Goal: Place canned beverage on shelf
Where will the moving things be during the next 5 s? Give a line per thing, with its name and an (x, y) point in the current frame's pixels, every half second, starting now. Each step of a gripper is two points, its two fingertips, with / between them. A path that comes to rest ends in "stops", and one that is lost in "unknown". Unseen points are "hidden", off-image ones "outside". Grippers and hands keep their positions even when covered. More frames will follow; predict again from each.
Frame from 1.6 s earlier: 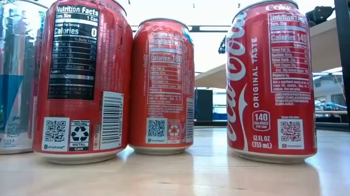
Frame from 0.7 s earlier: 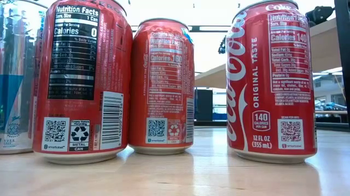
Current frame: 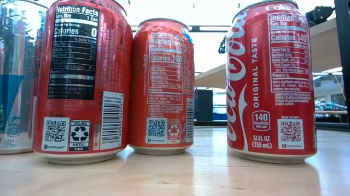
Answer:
robot's left gripper: (99, 68)/(100, 65) (99, 68)/(100, 65) (99, 68)/(100, 65) (99, 68)/(100, 65) (99, 68)/(100, 65) (99, 68)/(100, 65) (100, 46)/(100, 41) (91, 17)/(90, 12) stops
robot's right gripper: (263, 41)/(265, 47) (263, 41)/(265, 47) (263, 41)/(265, 47) (263, 41)/(265, 47) (263, 41)/(265, 47) (263, 41)/(265, 47) (264, 35)/(265, 44) outside/(274, 25) outside/(272, 26) outside/(274, 14) outside/(279, 4)

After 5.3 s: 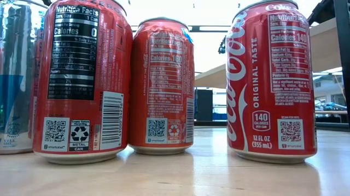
robot's left gripper: (91, 18)/(88, 11) (90, 19)/(89, 13) (90, 19)/(89, 13) (87, 12)/(84, 5) outside outside outside outside outside outside outside
robot's right gripper: outside/(279, 4) outside/(279, 13) outside/(279, 13) outside/(266, 8) outside outside outside outside outside outside outside

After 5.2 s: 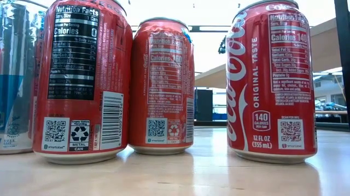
silver beverage can: hidden hidden hidden hidden hidden hidden hidden hidden (239, 20) (236, 40) (239, 44)
robot's left gripper: outside outside outside outside outside outside outside outside (124, 1)/outside (132, 18)/(133, 15) (140, 23)/(142, 20)
robot's right gripper: outside outside outside outside outside outside outside outside (232, 8)/(245, 24) (229, 31)/(242, 40) (230, 39)/(241, 48)

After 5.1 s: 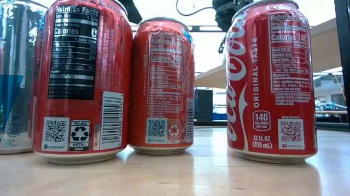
robot's right gripper: (230, 40)/(241, 49) (231, 43)/(241, 51) (234, 46)/(243, 54) (235, 47)/(244, 55) (234, 47)/(246, 56) (233, 46)/(245, 55) (235, 34)/(248, 47) (239, 36)/(238, 46) (237, 35)/(230, 44) (237, 42)/(233, 49) (232, 42)/(238, 49)

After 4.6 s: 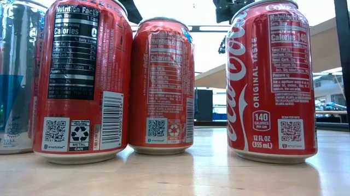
robot's right gripper: (236, 43)/(235, 49) (230, 43)/(239, 49) (226, 44)/(240, 49) (225, 44)/(240, 49) (222, 43)/(238, 49) (215, 28)/(230, 37) (227, 3)/(241, 15) (248, 13)/(263, 23) (249, 49)/(264, 53) (243, 58)/(257, 62) (241, 59)/(255, 63)

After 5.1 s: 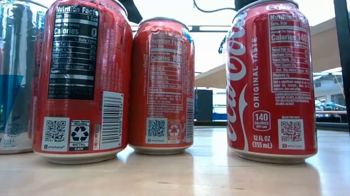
robot's left gripper: (140, 23)/(142, 19) (107, 13)/(105, 4) (87, 13)/outside (87, 47)/(58, 19) (88, 58)/(52, 43) (68, 80)/(29, 73) (62, 82)/(40, 78) (68, 83)/(60, 80) (69, 83)/(63, 70) (86, 85)/(92, 71) (83, 83)/(90, 74)
robot's right gripper: (242, 57)/(256, 64) (241, 33)/(255, 46) (240, 19)/(251, 35) (251, 13)/(257, 31) (251, 13)/(256, 29) (248, 13)/(252, 29) (247, 14)/(251, 29) (247, 15)/(251, 30) (248, 15)/(250, 29) (247, 14)/(249, 29) (244, 14)/(247, 28)

